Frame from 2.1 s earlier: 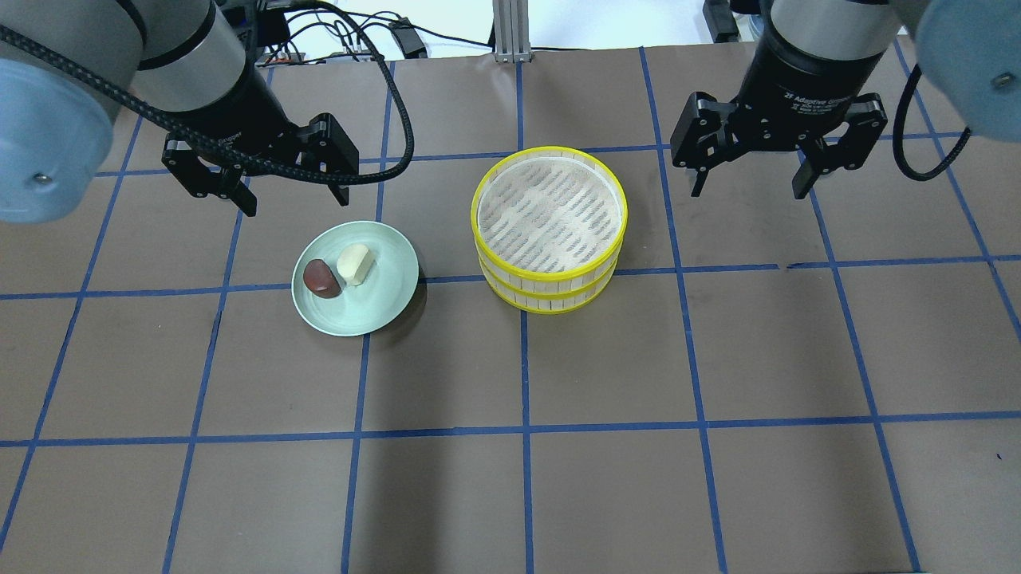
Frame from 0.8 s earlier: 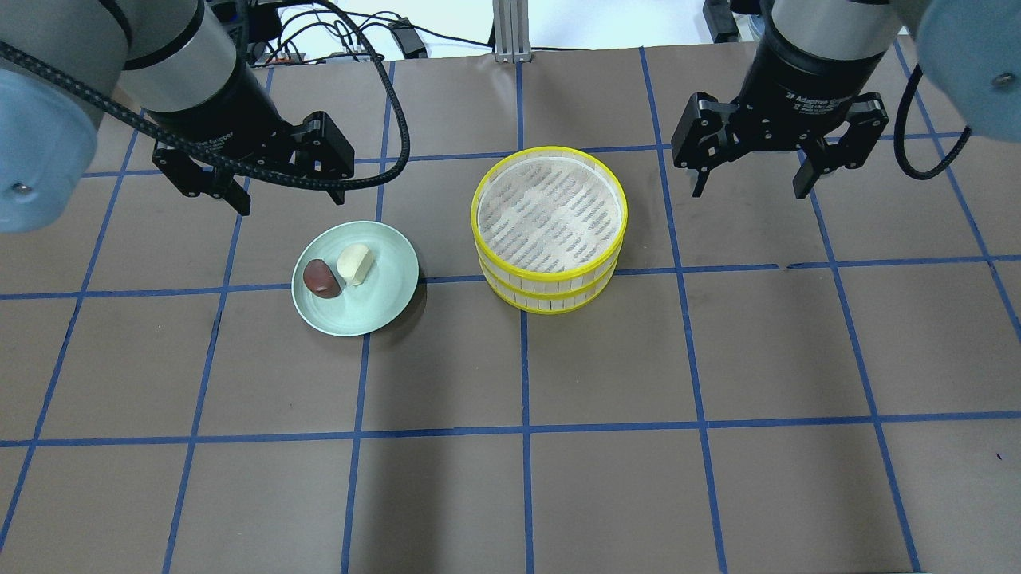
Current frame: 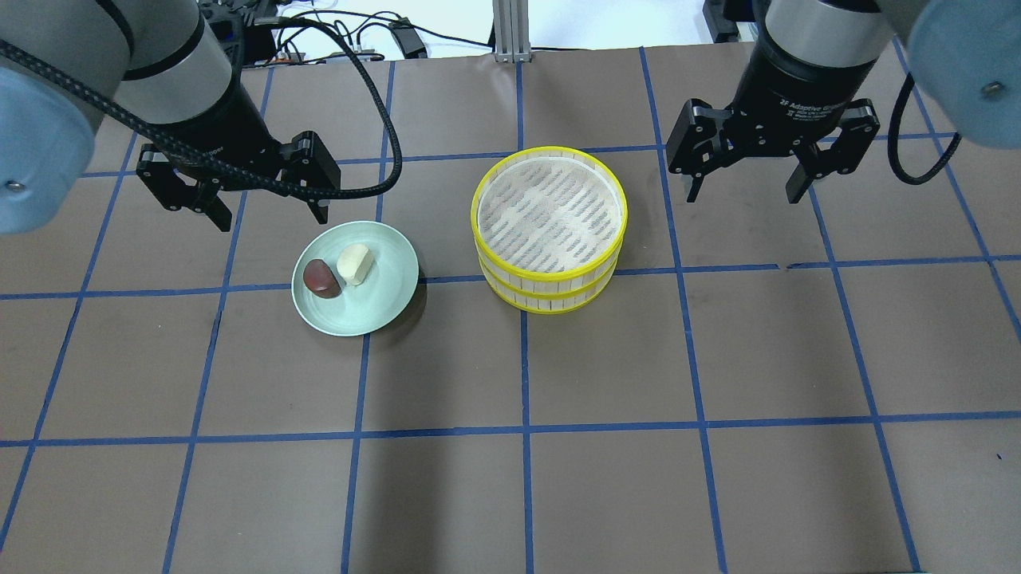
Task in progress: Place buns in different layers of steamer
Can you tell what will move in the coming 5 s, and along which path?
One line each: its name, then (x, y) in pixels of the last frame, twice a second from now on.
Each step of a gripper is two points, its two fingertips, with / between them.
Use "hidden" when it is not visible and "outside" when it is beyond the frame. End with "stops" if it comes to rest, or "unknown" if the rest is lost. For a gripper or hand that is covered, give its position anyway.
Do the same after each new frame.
robot's left gripper: (239, 228)/(325, 220) (236, 222)/(321, 216) (213, 216)/(288, 224) (240, 236)/(299, 253) (279, 232)/(327, 256) (301, 230)/(343, 254) (317, 243)/(356, 265) (326, 248)/(364, 268) (336, 243)/(373, 264) (353, 245)/(387, 267) (346, 244)/(377, 267)
robot's right gripper: (693, 194)/(786, 196) (695, 195)/(788, 196) (695, 195)/(788, 196) (695, 195)/(788, 196) (695, 195)/(788, 196) (695, 195)/(788, 196) (665, 188)/(746, 191) (623, 177)/(688, 185) (589, 197)/(646, 204) (595, 213)/(630, 214) (616, 217)/(622, 217)

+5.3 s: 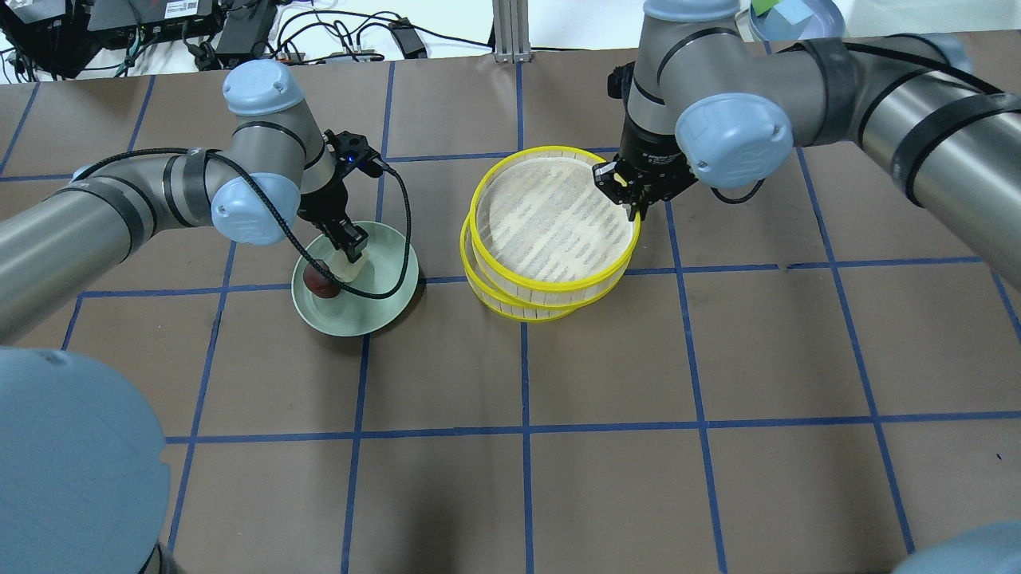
white bun: (348, 263) (381, 224) (427, 196) (488, 196) (497, 215) (504, 215) (504, 212) hidden hidden hidden hidden
yellow-rimmed steamer tier: (554, 226) (616, 225) (660, 226) (664, 230) (665, 231) (667, 229) (661, 226) (609, 222) (557, 218) (534, 222) (534, 225)
robot's left gripper: (345, 248)/(362, 261) (355, 220)/(359, 222) (427, 177)/(430, 178) (498, 185)/(501, 186) (493, 200)/(518, 206) (436, 192)/(490, 207) (336, 180)/(394, 191) (286, 214)/(347, 205) (304, 255)/(361, 235) (303, 276)/(357, 256) (306, 285)/(360, 266)
robot's right gripper: (634, 213)/(640, 213) (726, 199)/(733, 198) (757, 202)/(764, 201) (760, 202)/(767, 201) (762, 203)/(769, 201) (764, 202)/(771, 200) (755, 208)/(762, 208) (678, 215)/(685, 216) (624, 214)/(630, 214) (613, 216)/(619, 216) (613, 219)/(618, 219)

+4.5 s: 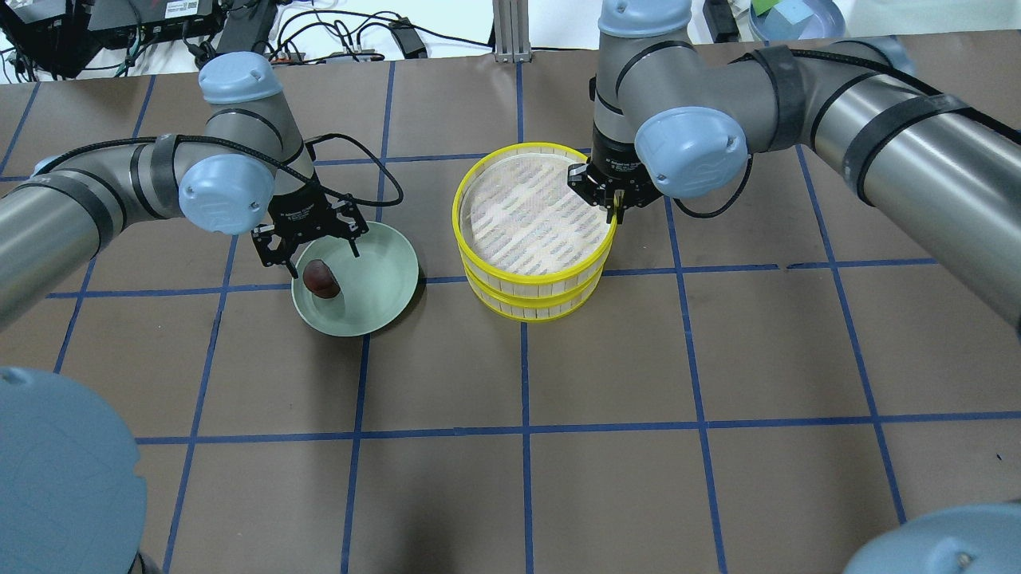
brown bun: (321, 279) (321, 279) (321, 279) (329, 273) (335, 257) (339, 223) (351, 205) (358, 199) (393, 199) (456, 204) (495, 197)
robot's left gripper: (303, 276)/(357, 255) (306, 285)/(360, 265) (304, 289)/(356, 272) (321, 285)/(348, 276) (337, 258)/(343, 255) (335, 222)/(341, 219) (358, 203)/(363, 201) (361, 198)/(367, 196) (392, 198)/(398, 196) (451, 206)/(457, 203) (509, 195)/(514, 191)
robot's right gripper: (613, 215)/(619, 216) (613, 218)/(619, 219) (601, 220)/(607, 220) (605, 221)/(610, 221) (606, 221)/(611, 221) (606, 216)/(611, 216) (609, 218)/(614, 218) (610, 219)/(616, 219) (595, 178)/(642, 180) (650, 164)/(734, 165) (671, 195)/(762, 191)

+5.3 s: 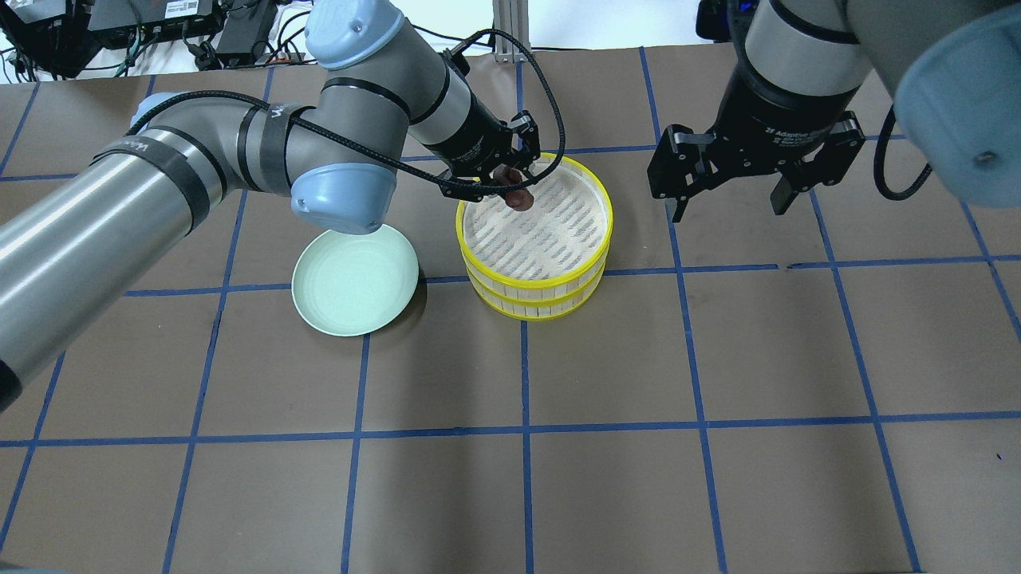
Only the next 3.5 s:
brown bun: (514, 190) (528, 190) (542, 191) (554, 191) stops
robot's left gripper: (514, 195)/(532, 181) (497, 204)/(547, 165) (499, 204)/(549, 163) (471, 197)/(528, 165) (374, 186)/(440, 172) (294, 183)/(367, 173) (245, 189)/(324, 194) (241, 204)/(324, 202)
robot's right gripper: (677, 210)/(770, 204) (680, 220)/(774, 214) (680, 220)/(774, 213) (680, 220)/(774, 213) (680, 218)/(774, 212) (676, 183)/(768, 177) (676, 173)/(769, 167) (676, 170)/(769, 164)

